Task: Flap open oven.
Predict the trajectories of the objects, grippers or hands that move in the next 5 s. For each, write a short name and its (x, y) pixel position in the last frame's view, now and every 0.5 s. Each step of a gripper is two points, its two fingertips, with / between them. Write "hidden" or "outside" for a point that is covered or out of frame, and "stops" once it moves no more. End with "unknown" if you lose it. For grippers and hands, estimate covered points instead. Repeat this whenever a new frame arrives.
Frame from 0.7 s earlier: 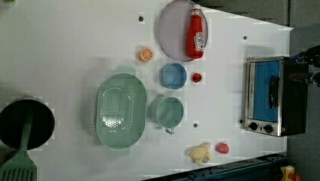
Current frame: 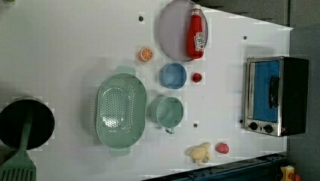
blue oven door with black handle: (265, 91) (265, 91) (265, 91) (265, 91) (265, 91) (265, 91) (265, 91) (264, 91) (260, 91) (252, 91) (243, 90)
robot gripper: outside outside (296, 109)/(299, 114) (294, 104)/(296, 108) (291, 99)/(292, 102) (286, 96)/(286, 99) (277, 96)/(277, 99) (274, 94)/(274, 97) (266, 93)/(266, 96) (249, 91)/(250, 94) (235, 90)/(235, 93)

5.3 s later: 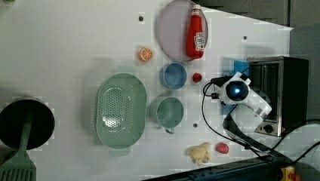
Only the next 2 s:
robot gripper: (229, 90)/(229, 94) (231, 82)/(232, 85) (241, 66)/(244, 71) (287, 74)/(289, 78) (317, 82)/(318, 87)

